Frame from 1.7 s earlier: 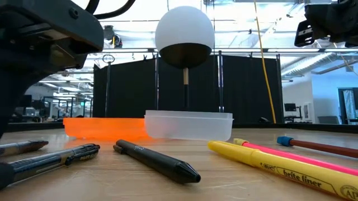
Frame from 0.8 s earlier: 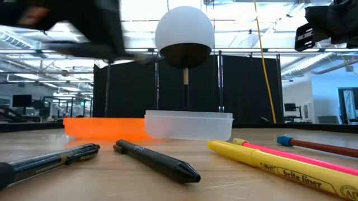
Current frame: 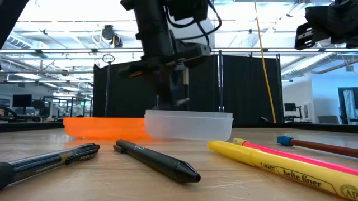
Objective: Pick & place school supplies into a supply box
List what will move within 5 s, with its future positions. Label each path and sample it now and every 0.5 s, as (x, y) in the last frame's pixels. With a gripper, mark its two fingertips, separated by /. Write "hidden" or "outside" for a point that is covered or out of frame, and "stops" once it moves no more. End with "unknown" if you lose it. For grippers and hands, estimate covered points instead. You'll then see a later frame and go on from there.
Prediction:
robot's left gripper: (173, 107)/(175, 106) (183, 120)/(186, 119) (181, 120)/(192, 118) (169, 30)/(175, 24) (78, 19)/(79, 18) outside outside (98, 32)/(98, 32) (97, 51)/(96, 50) (98, 27)/(97, 25) (98, 25)/(97, 24)
robot's right gripper: (308, 12)/(308, 12) (308, 12)/(308, 12) (308, 13)/(308, 13) (308, 16)/(308, 16) (308, 20)/(308, 20) (308, 23)/(308, 23) (308, 29)/(308, 29) (308, 30)/(308, 30) (289, 7)/(289, 7) outside outside

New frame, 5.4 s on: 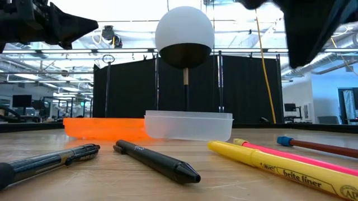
red pencil with blue eraser: (322, 147) (322, 147) (322, 154) (322, 154) (322, 154) (322, 153) (325, 151) (329, 145) (327, 130) (286, 70) (191, 75)
robot's left gripper: (98, 23)/(97, 21) (98, 23)/(97, 21) (98, 23)/(97, 22) (98, 27)/(97, 25) (99, 30)/(98, 28) (99, 32)/(98, 30) stops
robot's right gripper: (299, 59)/(300, 60) (301, 94)/(315, 96) (309, 146)/(322, 139) (290, 111)/(305, 111) (271, 109)/(289, 111) (269, 125)/(287, 125) (289, 157)/(303, 157) (312, 161)/(314, 160) (300, 132)/(302, 132) (225, 56)/(227, 58) (179, 67)/(181, 68)

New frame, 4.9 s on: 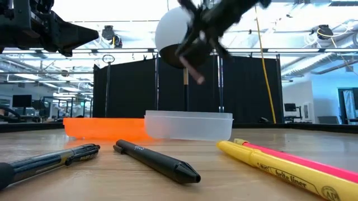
red pencil with blue eraser: (190, 69) (194, 102) (204, 108) hidden hidden hidden hidden hidden hidden hidden hidden
robot's left gripper: (99, 33)/(98, 31) (99, 37)/(98, 36) (99, 35)/(98, 34) (99, 35)/(98, 34) (99, 35)/(98, 34) (98, 32)/(97, 31) (98, 33)/(97, 32) (97, 56)/(95, 56) (99, 60)/(98, 60) (99, 60)/(98, 59) (91, 89)/(90, 88)
robot's right gripper: (176, 52)/(177, 54) (187, 85)/(189, 86) (197, 95)/(198, 97) (198, 111)/(200, 112) (192, 107)/(199, 113) (191, 77)/(197, 83) (230, 65)/(231, 66) (252, 60)/(252, 60) (258, 36)/(258, 36) (266, 29)/(265, 30) (265, 35)/(265, 35)

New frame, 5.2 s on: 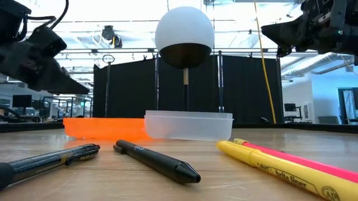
black Pilot G-2 gel pen: (40, 164) (40, 164) (40, 164) (40, 164) (40, 164) (40, 164) (40, 164) (40, 164) (39, 161) (39, 161) (132, 56)
matte black pen: (158, 161) (158, 161) (158, 161) (158, 161) (158, 161) (158, 161) (158, 161) (158, 161) (158, 161) (161, 161) (185, 159)
robot's left gripper: (89, 90)/(88, 89) (97, 54)/(96, 52) (73, 20)/(75, 16) (41, 114)/(45, 112) outside (20, 147)/(59, 130) outside outside outside (33, 179)/(35, 180) (147, 64)/(151, 62)
robot's right gripper: (265, 35)/(265, 35) (265, 40)/(265, 40) (265, 43)/(265, 43) (265, 43)/(265, 43) (265, 46)/(265, 46) (265, 46)/(265, 46) (265, 48)/(265, 49) (265, 49)/(265, 49) (265, 51)/(265, 51) stops

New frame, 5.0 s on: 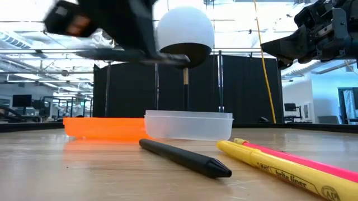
black Pilot G-2 gel pen: (132, 56) (176, 87) (172, 96) hidden hidden hidden hidden hidden hidden hidden hidden
robot's left gripper: (147, 64)/(151, 62) (185, 87)/(188, 86) (180, 105)/(182, 105) (177, 122)/(180, 122) (177, 122)/(180, 122) (173, 114)/(188, 111) (159, 14)/(167, 7) (109, 14)/(109, 14) (88, 5)/(87, 5) (77, 29)/(76, 29) (77, 39)/(76, 39)
robot's right gripper: (265, 53)/(265, 53) (265, 53)/(265, 53) (265, 53)/(265, 53) (265, 52)/(265, 52) (265, 53)/(265, 53) (266, 55)/(266, 56) (266, 57)/(266, 57) (266, 58)/(266, 59) (265, 53)/(265, 53) (266, 47)/(266, 47) (262, 41)/(262, 41)

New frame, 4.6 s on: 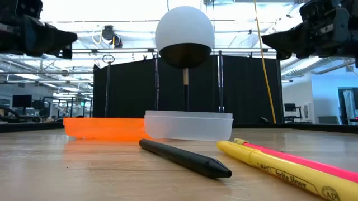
matte black pen: (185, 159) (185, 159) (185, 159) (185, 159) (185, 159) (185, 159) (174, 162) (157, 159) (139, 154) (111, 149) (45, 144)
robot's left gripper: (77, 35)/(76, 35) (76, 43)/(76, 43) (77, 63)/(76, 63) (117, 62)/(106, 60) (198, 81)/(155, 87) (199, 163)/(162, 178) (155, 181)/(145, 184) (135, 127)/(135, 128) (130, 118)/(125, 119) (145, 124)/(121, 127) (142, 152)/(128, 152)
robot's right gripper: (265, 43)/(265, 43) (261, 37)/(261, 37) (260, 35)/(260, 35) (258, 43)/(258, 43) (259, 63)/(259, 63) stops

